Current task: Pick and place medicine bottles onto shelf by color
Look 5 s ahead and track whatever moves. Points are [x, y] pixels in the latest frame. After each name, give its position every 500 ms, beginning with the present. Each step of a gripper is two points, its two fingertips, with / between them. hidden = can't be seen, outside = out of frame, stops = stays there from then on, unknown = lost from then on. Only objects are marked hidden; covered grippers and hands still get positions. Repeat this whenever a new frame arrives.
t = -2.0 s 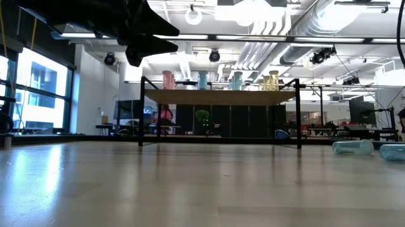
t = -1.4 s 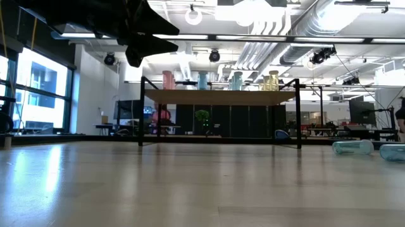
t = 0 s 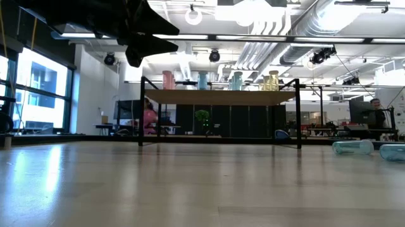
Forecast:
pink medicine bottle: hidden hidden [352, 60] [291, 47] [253, 35] [235, 45] [222, 53] [213, 56] [206, 57] [203, 55] [202, 55]
robot's left gripper: [178, 48]/[179, 34] [178, 47]/[179, 34] [175, 54]/[173, 41] [179, 43]/[176, 31] [189, 16]/[185, 0] [189, 25]/[186, 12] [193, 49]/[189, 34] [206, 52]/[202, 36] [205, 55]/[202, 40] stops
robot's right gripper: outside outside [352, 66]/[349, 72] [282, 50]/[281, 58] [254, 35]/[252, 44] [233, 33]/[231, 41] [223, 69]/[221, 76] [213, 67]/[212, 73] [207, 57]/[206, 65] [204, 54]/[202, 61] [203, 54]/[202, 61]

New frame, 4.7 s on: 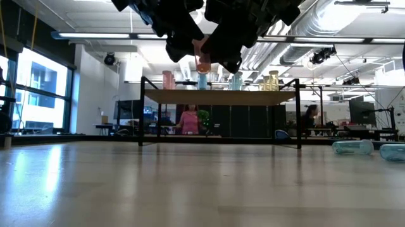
pink medicine bottle: [202, 54] [202, 55] [201, 56] [204, 56] [204, 60] [192, 47] [170, 39] [165, 54] [166, 74] [166, 78] [166, 79]
robot's left gripper: [205, 54]/[201, 39] [204, 51]/[202, 42] [204, 51]/[202, 43] [205, 52]/[203, 43] [205, 55]/[204, 47] [194, 40]/[194, 35] [169, 33]/[170, 30] [164, 48]/[166, 46] [166, 67]/[168, 66] [164, 70]/[167, 69] [164, 74]/[168, 73]
robot's right gripper: [203, 54]/[202, 61] [203, 54]/[202, 61] [202, 56]/[202, 64] [209, 48]/[207, 62] [226, 27]/[223, 43] outside/[243, 7] outside outside stops

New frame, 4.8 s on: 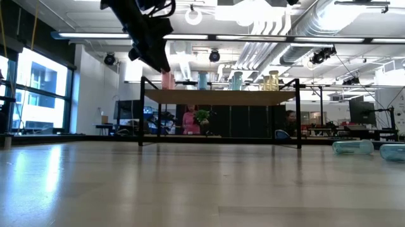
robot's left gripper: [165, 73]/[168, 72] [164, 74]/[167, 73] [163, 75]/[167, 74] [163, 75]/[167, 74] [163, 75]/[167, 74] [163, 75]/[166, 74] [163, 75]/[166, 74] [158, 78]/[163, 76] [161, 77]/[166, 75] [162, 75]/[168, 73] [160, 64]/[165, 61]

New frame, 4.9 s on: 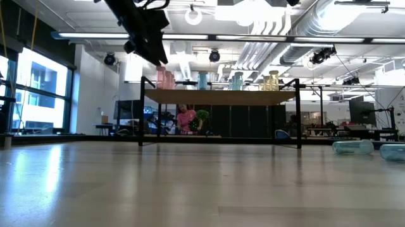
robot's left gripper: [160, 66]/[166, 64] [148, 58]/[152, 56] [141, 72]/[142, 73] [149, 78]/[150, 80] [154, 79]/[156, 81] [157, 83]/[159, 85] [156, 83]/[159, 84] [156, 79]/[159, 81] [154, 68]/[156, 66] [151, 50]/[151, 41] [149, 44]/[147, 34]
robot's right gripper: outside outside outside outside outside outside outside outside outside/[277, 3] [301, 44]/[299, 56] [338, 72]/[341, 84]

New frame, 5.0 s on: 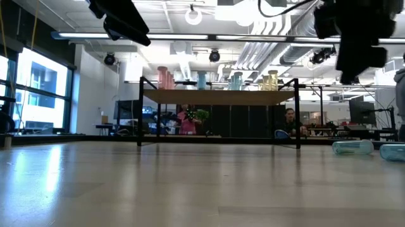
robot's left gripper: [149, 44]/[147, 34] [149, 44]/[147, 34] [149, 44]/[148, 34] [149, 44]/[148, 33] [148, 45]/[149, 32] [148, 44]/[150, 32] [149, 44]/[150, 31] [149, 44]/[150, 31] [153, 39]/[155, 25] stops
robot's right gripper: [338, 72]/[341, 84] [359, 108]/[368, 113] [380, 117]/[389, 123] outside/[395, 122] [386, 97]/[359, 104] [335, 79]/[313, 73] [370, 120]/[342, 113] outside/[374, 135] outside/[376, 142] outside/[382, 152] outside/[395, 162]

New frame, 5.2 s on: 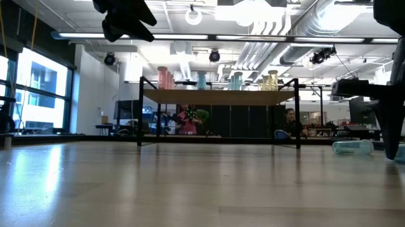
blue medicine bottle: [401, 154] [370, 143] [304, 100] [238, 57] [217, 49] [207, 40] [206, 43] [208, 49] stops
robot's left gripper: [153, 39]/[155, 25] [153, 39]/[155, 25] [153, 39]/[154, 26] [157, 40]/[154, 31] [172, 37]/[171, 28] [175, 20]/[176, 10] [184, 40]/[184, 31] [200, 42]/[201, 34] [205, 44]/[206, 35] [206, 47]/[207, 39] [206, 46]/[207, 41]
robot's right gripper: outside/[395, 162] [380, 159]/[365, 154] [286, 111]/[280, 108] [223, 54]/[225, 57] [210, 53]/[212, 56] [201, 43]/[203, 46] [200, 45]/[202, 48] [203, 52]/[205, 55] stops

